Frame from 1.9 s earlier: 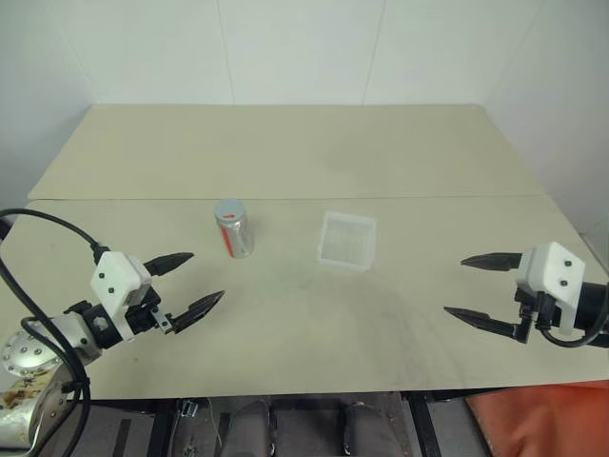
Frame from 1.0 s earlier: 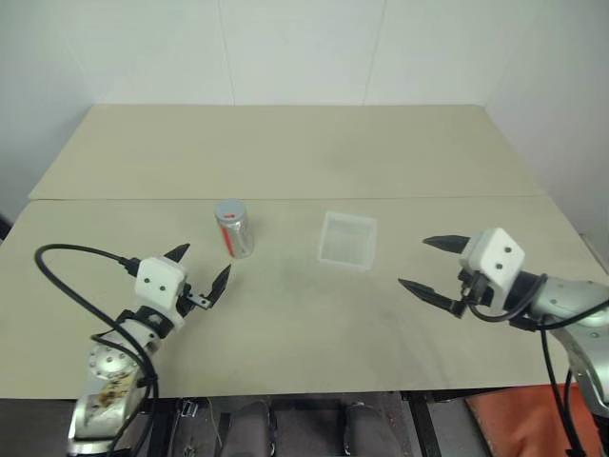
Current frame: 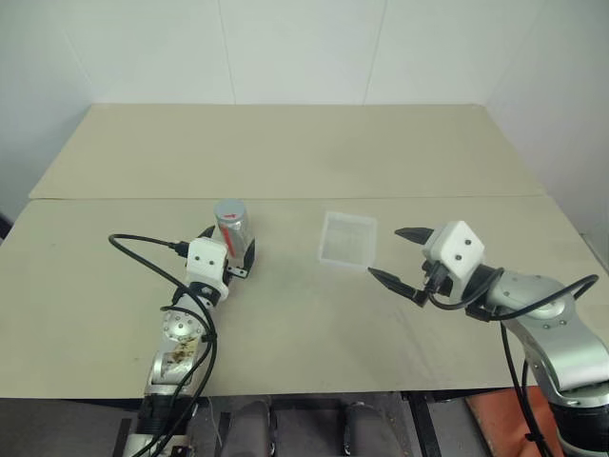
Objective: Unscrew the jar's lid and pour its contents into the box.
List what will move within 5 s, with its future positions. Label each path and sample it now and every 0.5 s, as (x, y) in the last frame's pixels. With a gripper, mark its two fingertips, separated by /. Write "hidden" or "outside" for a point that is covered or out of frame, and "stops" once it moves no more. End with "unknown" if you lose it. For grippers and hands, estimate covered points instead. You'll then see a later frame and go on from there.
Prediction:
silver jar with red stripe: (235, 231) (237, 231) (249, 227) (292, 231) (314, 230) (315, 228) (313, 232) (315, 248) (319, 256) (321, 254) (319, 249)
gray lid with red arrow: (229, 210) (235, 211) (247, 206) (292, 209) (316, 208) (319, 205) (316, 210) (313, 225) (322, 232) (324, 229) (321, 225)
left gripper: (215, 226)/(255, 238) (223, 226)/(252, 232) (235, 223)/(262, 227) (280, 224)/(302, 239) (301, 225)/(322, 244) (302, 221)/(324, 241) (301, 225)/(322, 245) (304, 240)/(326, 261) (308, 245)/(328, 268) (309, 243)/(329, 267) (306, 239)/(327, 260)
right gripper: (394, 231)/(367, 268) (395, 231)/(367, 268) (380, 215)/(350, 251) (336, 194)/(301, 226) (325, 188)/(289, 216) (323, 189)/(294, 211) (318, 194)/(293, 218) (308, 206)/(292, 240) (311, 213)/(306, 252) (311, 210)/(312, 260) (325, 197)/(312, 249)

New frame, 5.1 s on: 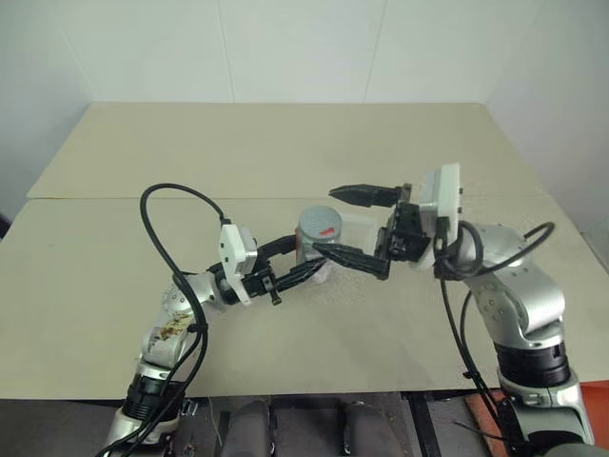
gray lid with red arrow: (320, 224) (326, 220) (327, 218) (329, 224) (330, 232) (329, 230) (329, 228) (328, 223) (331, 223) (335, 222) (339, 220)
left gripper: (305, 238)/(326, 259) (310, 235)/(332, 256) (311, 234)/(333, 255) (312, 238)/(334, 260) (314, 245)/(335, 268) (313, 243)/(334, 266) (312, 241)/(332, 264) (311, 238)/(332, 259) (313, 237)/(334, 258) (315, 236)/(335, 257) (316, 233)/(335, 255)
right gripper: (328, 193)/(312, 246) (328, 187)/(302, 231) (324, 193)/(301, 229) (320, 203)/(304, 237) (317, 211)/(310, 250) (315, 208)/(315, 252) (314, 204)/(320, 254) (324, 200)/(327, 251) (334, 195)/(328, 243) (345, 190)/(330, 235) (354, 184)/(332, 228)

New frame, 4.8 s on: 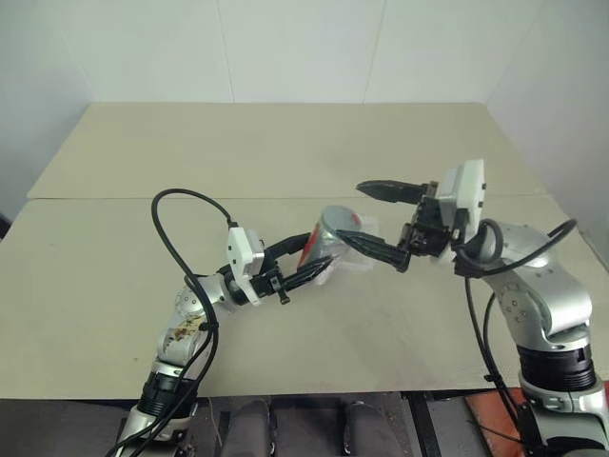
gray lid with red arrow: (340, 222) (338, 216) (337, 210) (337, 210) (340, 210) (338, 207) (338, 205) (336, 206) (329, 210) stops
left gripper: (317, 234)/(335, 257) (316, 230)/(335, 252) (315, 227)/(336, 248) (314, 225)/(335, 247) (314, 224)/(332, 246) (312, 222)/(330, 243) (312, 221)/(330, 242) (313, 222)/(333, 244) (313, 225)/(334, 247) stops
right gripper: (356, 188)/(335, 231) (351, 179)/(328, 224) (345, 171)/(322, 216) (341, 172)/(319, 213) (362, 176)/(341, 216) (379, 187)/(358, 225) (371, 198)/(352, 235) (365, 195)/(347, 231) (364, 189)/(345, 225) (364, 190)/(344, 226) (369, 200)/(351, 240)

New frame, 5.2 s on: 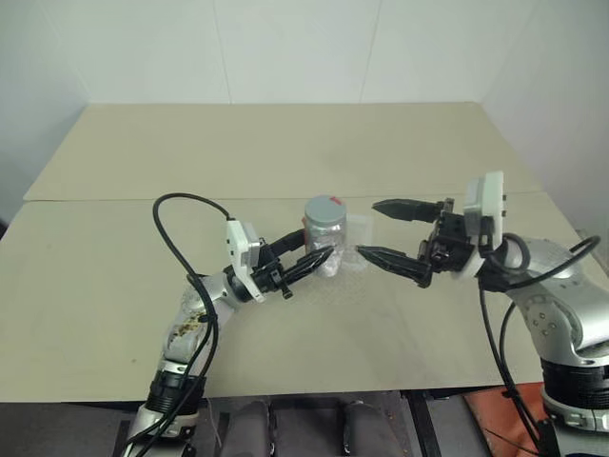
gray lid with red arrow: (325, 211) (329, 213) (330, 216) (331, 217) (330, 218) (331, 217) (331, 216) (334, 219) (330, 217) (333, 220) (335, 222)
right gripper: (372, 206)/(356, 248) (344, 189)/(324, 228) (335, 184)/(315, 224) (348, 186)/(327, 226) (369, 185)/(346, 223) (352, 184)/(330, 225) (334, 183)/(314, 227) (345, 190)/(326, 233) (370, 189)/(348, 227) (364, 199)/(348, 246) (344, 196)/(330, 239)

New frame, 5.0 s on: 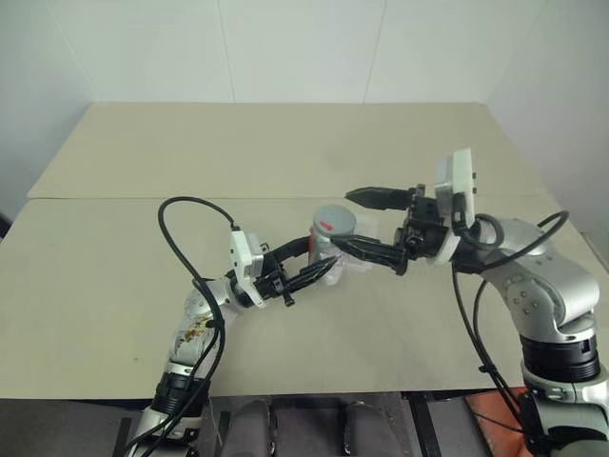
silver jar with red stripe: (330, 248) (332, 248) (330, 247) (329, 246) (328, 246) (336, 253) (337, 252) (338, 252) (340, 252) (335, 256) (306, 213)
gray lid with red arrow: (335, 222) (336, 223) (335, 221) (334, 220) (334, 220) (344, 228) (344, 227) (346, 228) (358, 221) (382, 200) (440, 280)
left gripper: (319, 236)/(339, 257) (320, 237)/(340, 258) (318, 236)/(338, 257) (316, 234)/(337, 256) (316, 235)/(336, 257) (324, 244)/(343, 267) (324, 242)/(344, 265) (325, 242)/(344, 266) (327, 240)/(346, 265) (324, 246)/(343, 268) (298, 203)/(313, 224)
right gripper: (344, 196)/(330, 239) (342, 208)/(327, 241) (341, 206)/(326, 240) (340, 205)/(325, 239) (339, 203)/(324, 238) (337, 197)/(324, 235) (334, 208)/(326, 240) (336, 207)/(328, 242) (347, 201)/(341, 234) (376, 185)/(364, 205) (442, 268)/(418, 277)

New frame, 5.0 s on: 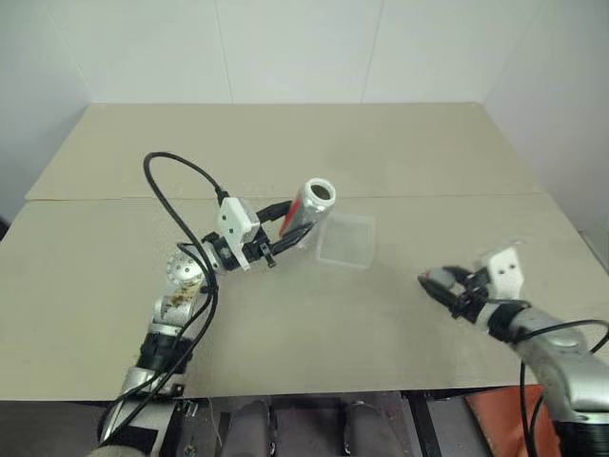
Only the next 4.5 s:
silver jar with red stripe: (306, 213) (308, 205) (316, 199) (327, 192) (351, 189) (329, 190) (302, 202) (283, 222) (273, 235) (270, 231)
gray lid with red arrow: (440, 280) (437, 291) (436, 293) (436, 294) (440, 295) (438, 294) (435, 293) (435, 292) (432, 292) (429, 293)
small brown pellet: hidden hidden hidden hidden (348, 256) (346, 257) (338, 255) (336, 254) (333, 256) (331, 258)
small brown pellet: hidden hidden hidden hidden (363, 244) (360, 245) (351, 242) (349, 242) (346, 244) (344, 245)
small brown pellet: hidden hidden hidden hidden (369, 253) (366, 256) (362, 255) (362, 255) (359, 256) (357, 258)
left gripper: (298, 203)/(313, 224) (304, 192)/(315, 215) (315, 186)/(322, 197) (329, 186)/(336, 183) (354, 184)/(363, 188) (327, 185)/(340, 190) (292, 197)/(313, 204) (272, 215)/(293, 224) (258, 221)/(297, 234) (257, 227)/(293, 242)
right gripper: (442, 268)/(418, 277) (442, 281)/(411, 291) (443, 273)/(412, 294) (444, 268)/(412, 296) (445, 268)/(413, 296) (436, 264)/(404, 292) (424, 258)/(393, 286) (419, 260)/(389, 288) stops

